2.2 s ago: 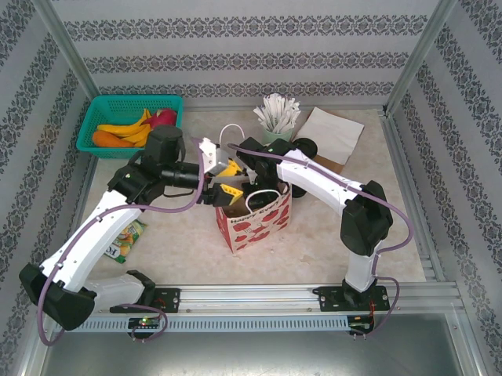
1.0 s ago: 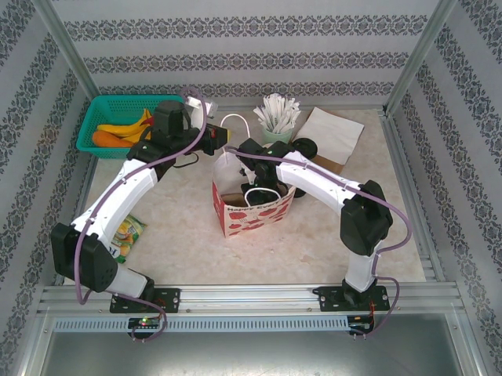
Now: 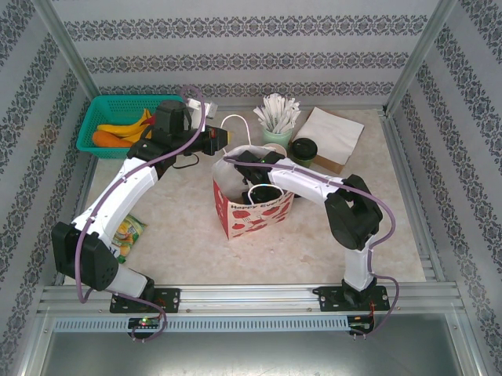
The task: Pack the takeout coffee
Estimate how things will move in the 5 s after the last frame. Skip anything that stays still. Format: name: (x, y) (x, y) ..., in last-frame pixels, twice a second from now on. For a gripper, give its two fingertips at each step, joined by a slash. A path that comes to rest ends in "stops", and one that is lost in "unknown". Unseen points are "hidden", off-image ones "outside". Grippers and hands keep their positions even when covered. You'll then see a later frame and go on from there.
robot's right gripper: (256, 215)/(258, 214) (253, 215)/(261, 214) (257, 212)/(258, 211) (259, 218)/(259, 218) (255, 215)/(256, 215) (251, 205)/(252, 205) (251, 205)/(252, 205) (252, 212)/(253, 212) (251, 212)/(254, 211) (245, 201)/(253, 200) (241, 188)/(254, 186)

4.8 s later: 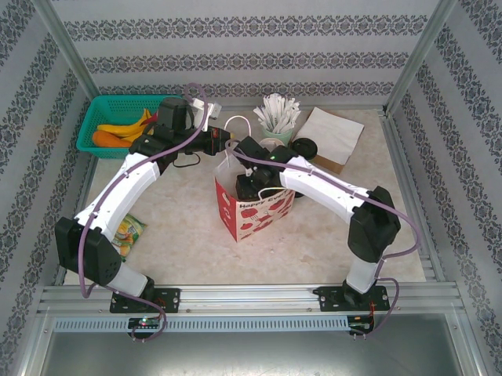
red and white paper bag: (253, 191) (254, 193) (255, 193) (255, 193) (254, 191) (254, 189) (251, 191) (246, 193) (239, 186) (234, 180) (236, 180)
brown cardboard cup carrier: hidden hidden hidden hidden hidden (251, 203) (248, 204) (243, 205) (239, 197) (236, 191) (237, 192)
robot's left gripper: (233, 139)/(233, 139) (234, 139)/(234, 140) (234, 140)/(235, 140) (236, 141)/(236, 141) (238, 141)/(238, 141) (241, 137)/(241, 137) (242, 138)/(242, 138) (241, 136)/(242, 137) (201, 113)/(225, 116) (153, 126)/(183, 116) (132, 154)/(159, 138)
robot's right gripper: (243, 194)/(254, 193) (236, 173)/(255, 170) (234, 164)/(262, 154) (252, 164)/(270, 140) (260, 153)/(263, 133) (256, 157)/(255, 144) (256, 159)/(255, 158) (253, 167)/(253, 166) (251, 172)/(251, 172) (248, 163)/(249, 163) (250, 162)/(251, 162)

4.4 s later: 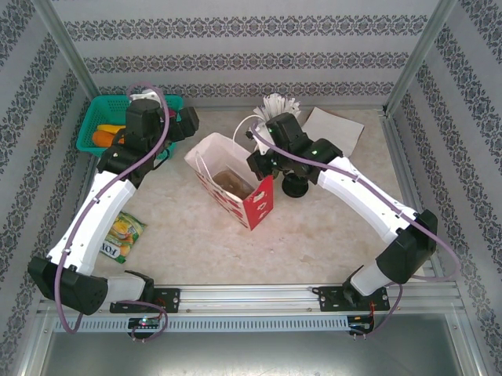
robot's left gripper: (160, 122)/(190, 114) (139, 149)/(167, 134) (139, 169)/(164, 152) (175, 193)/(200, 179) (183, 213)/(208, 200) (188, 219)/(212, 205) (189, 217)/(213, 204) (189, 217)/(212, 203) (177, 202)/(201, 186) (167, 193)/(190, 176) (171, 195)/(194, 180)
robot's right gripper: (250, 162)/(251, 162) (246, 163)/(247, 163) (258, 169)/(259, 169) (253, 169)/(255, 169) (245, 171)/(258, 169) (237, 169)/(265, 164) (259, 154)/(289, 147) (297, 140)/(326, 141) (309, 149)/(335, 154) (299, 147)/(323, 151) (295, 148)/(319, 151)

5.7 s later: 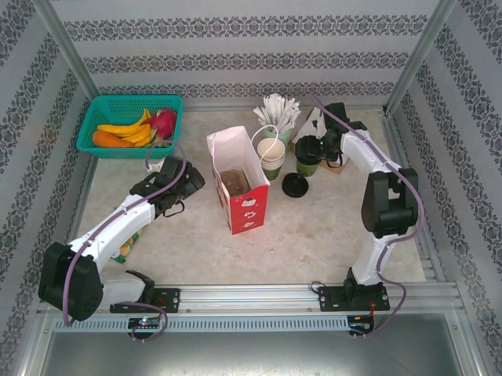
green coffee cup with black lid: (308, 159) (321, 187) (305, 205) (296, 204) stops
robot's left gripper: (172, 195)/(196, 180) (175, 190)/(199, 175) (178, 187)/(201, 172) (180, 187)/(203, 172) (182, 188)/(204, 173) (181, 178)/(205, 166) stops
robot's right gripper: (300, 153)/(319, 156) (312, 178)/(332, 183) (296, 198)/(317, 201) (287, 198)/(308, 200) (284, 198)/(306, 200) (284, 201)/(309, 203) (282, 197)/(309, 199) (280, 200)/(308, 202) stops

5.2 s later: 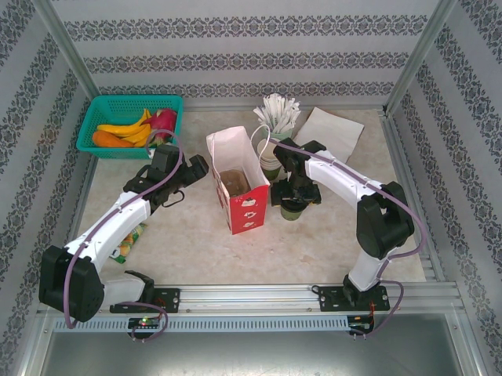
green coffee cup with black lid: (293, 204) (293, 204) (293, 204) (293, 204) (292, 204) (289, 204) (288, 203) (293, 201) (303, 198) (311, 204) (314, 210)
robot's left gripper: (178, 179)/(202, 165) (178, 179)/(202, 165) (178, 179)/(202, 166) (178, 179)/(202, 166) (179, 179)/(202, 166) (179, 179)/(203, 166) (180, 179)/(203, 166) (179, 179)/(203, 166) (172, 146)/(198, 138) (193, 116)/(219, 122) (214, 122)/(230, 136)
robot's right gripper: (280, 205)/(307, 204) (280, 205)/(307, 205) (280, 205)/(308, 204) (281, 205)/(308, 204) (280, 205)/(309, 204) (277, 205)/(305, 204) (274, 206)/(302, 205) (278, 205)/(303, 204) (291, 201)/(315, 200) (301, 205)/(326, 206) (305, 208)/(330, 209)

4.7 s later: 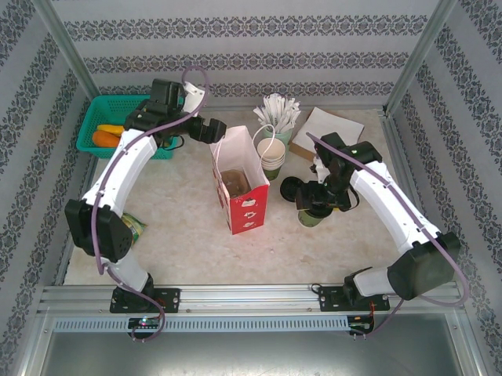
red and white paper bag: (239, 179) (239, 179) (240, 181) (241, 184) (241, 184) (244, 184) (246, 187) (248, 189) stops
brown cardboard cup carrier: (238, 191) (238, 191) (239, 194) (240, 199) hidden hidden hidden (246, 201) (246, 198) stops
green coffee cup with black lid: (314, 210) (314, 210) (314, 203) (314, 193) (296, 164) (269, 162) (255, 173) (250, 182) (252, 188) (253, 195) (252, 199)
robot's left gripper: (201, 119)/(224, 130) (220, 124)/(233, 136) (231, 138)/(232, 138) (226, 141)/(226, 141) (223, 143)/(223, 143) (228, 143)/(228, 143) (229, 148)/(229, 148) stops
robot's right gripper: (303, 209)/(328, 209) (304, 209)/(330, 209) (305, 208)/(332, 207) (306, 197)/(333, 196) (290, 172)/(316, 165) (261, 167)/(286, 157) (241, 177)/(263, 168) (238, 184)/(261, 178) (247, 187)/(271, 179) (243, 198)/(265, 188) (240, 206)/(262, 198)

